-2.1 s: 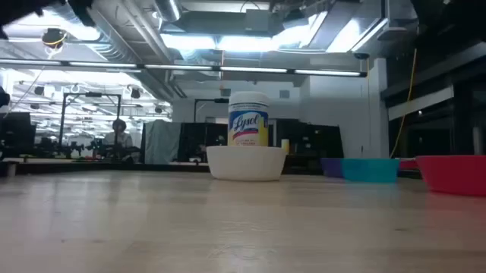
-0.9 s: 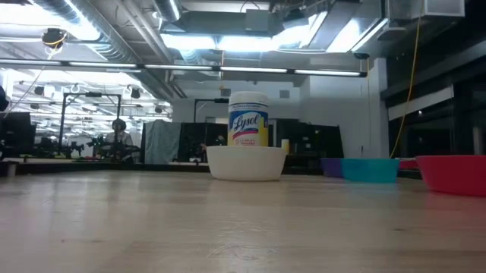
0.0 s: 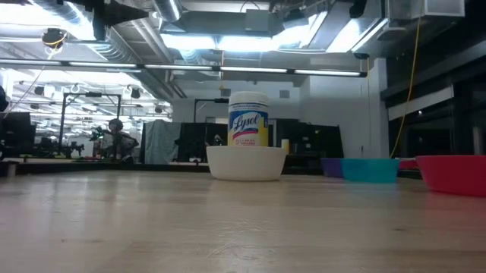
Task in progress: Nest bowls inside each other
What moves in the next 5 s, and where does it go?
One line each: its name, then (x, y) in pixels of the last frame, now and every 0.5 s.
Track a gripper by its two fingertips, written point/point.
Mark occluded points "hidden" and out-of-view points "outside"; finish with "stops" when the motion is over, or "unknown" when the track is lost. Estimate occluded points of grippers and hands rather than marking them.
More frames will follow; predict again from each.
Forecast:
white bowl: (246, 163) (246, 163) (246, 163) (246, 163) (246, 163) (246, 163) (246, 163) (246, 163) (246, 163) (242, 163) (222, 162)
teal bowl: (370, 170) (370, 170) (370, 170) (370, 170) (370, 170) (370, 170) (370, 170) (365, 170) (345, 166) (295, 149) (260, 123)
robot's left gripper: (149, 16)/(151, 1) (122, 87)/(126, 82) (113, 98)/(119, 95) (112, 144)/(119, 139) (112, 146)/(120, 141) (111, 147)/(118, 143) (112, 147)/(119, 142) (112, 147)/(119, 143) (112, 147)/(118, 143) (107, 149)/(115, 146) (119, 135)/(128, 130)
robot's right gripper: outside (329, 72)/(332, 75) (347, 106)/(353, 110) (329, 125)/(336, 129) (334, 145)/(342, 149) (320, 136)/(328, 141) (341, 139)/(349, 142) (333, 155)/(342, 158) (323, 164)/(329, 166) (277, 122)/(277, 123) (247, 108)/(247, 108)

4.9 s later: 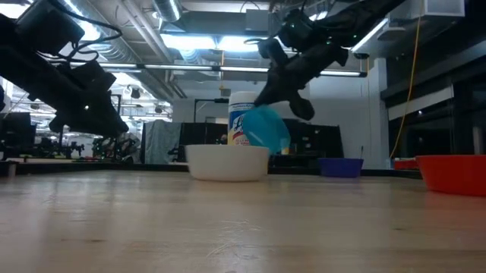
white bowl: (227, 162) (202, 162) (197, 162) (207, 162) (227, 163) (249, 163) (267, 164) stops
teal bowl: (266, 130) (237, 99) (194, 97) (216, 130) (235, 139) (253, 141) (268, 143) hidden hidden hidden hidden
robot's right gripper: (253, 106)/(253, 106) (231, 77)/(231, 77) (194, 69)/(194, 69) (203, 109)/(203, 109) (236, 125)/(236, 125) (255, 129)/(255, 129) (250, 121)/(261, 132) (276, 82)/(288, 93) (325, 110)/(334, 113) (324, 133)/(336, 136) (319, 146)/(330, 149)

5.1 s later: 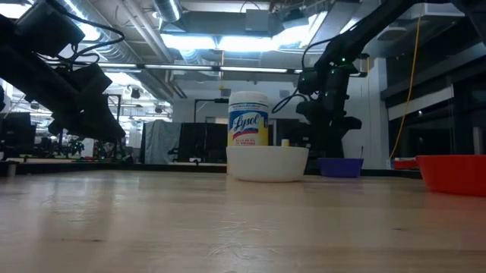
white bowl: (267, 164) (267, 164) (267, 164) (267, 164) (267, 164) (267, 164) (271, 164) (275, 164) (280, 164) (291, 164) (301, 165)
purple bowl: (340, 168) (345, 167) (349, 167) (323, 113) (288, 74) (271, 118) (273, 135) (279, 139) (286, 143) (295, 147) (305, 150)
robot's right gripper: (318, 148)/(329, 151) (319, 152)/(330, 154) (332, 173)/(339, 174) (306, 111)/(306, 111) (276, 46)/(276, 46) (248, 109)/(248, 109) (265, 131)/(265, 131) (267, 136)/(270, 139) (257, 122)/(269, 134) (278, 134)/(285, 139) (295, 143)/(297, 143)

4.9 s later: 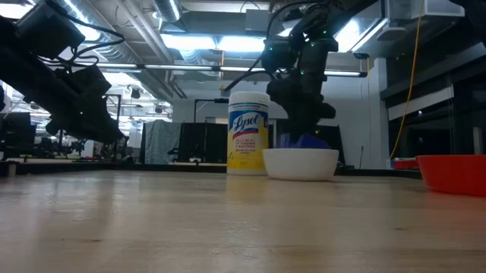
red bowl: (471, 175) (471, 175) (471, 175) (471, 175) (468, 175) (460, 175) (453, 175) (434, 167) (397, 149) (361, 130) (330, 131)
robot's right gripper: (294, 142)/(299, 144) (287, 137)/(297, 143) (291, 105)/(302, 114) (406, 121)/(419, 130) (424, 140)/(441, 149) (426, 155)/(443, 163) (410, 159)/(413, 160) (408, 157)/(411, 158) (421, 168)/(429, 172) (357, 133)/(358, 133) (313, 101)/(313, 101)

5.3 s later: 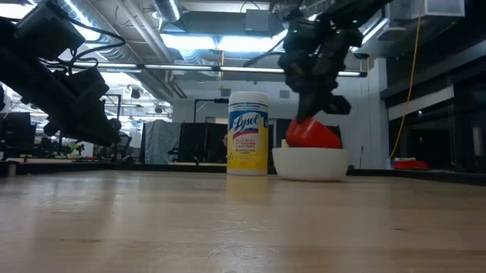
white bowl: (311, 165) (311, 165) (319, 165) (325, 165) stops
red bowl: (313, 139) (313, 137) (324, 146) (330, 152) (330, 157) stops
robot's right gripper: (300, 124)/(300, 124) (300, 122)/(300, 122) (312, 133)/(312, 133) (320, 145)/(320, 145) (316, 142)/(324, 147) (301, 93)/(312, 106) (447, 62)/(442, 80) outside outside outside outside

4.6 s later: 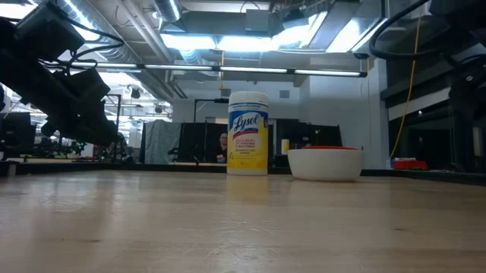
green bowl: hidden hidden hidden (358, 99) (311, 122) (331, 137) (331, 145) (332, 153) stops
robot's left gripper: (110, 145)/(118, 141) (110, 145)/(118, 141) (108, 146)/(116, 144) (108, 146)/(116, 144) (108, 146)/(116, 143) (109, 146)/(117, 143) (109, 146)/(117, 143) (109, 146)/(117, 143) (152, 73)/(157, 61) outside outside
robot's right gripper: outside outside outside (362, 108)/(362, 108) (334, 122)/(334, 122) (358, 134)/(358, 134) (354, 132)/(357, 133) (343, 126)/(360, 135) (287, 26)/(293, 42) outside outside

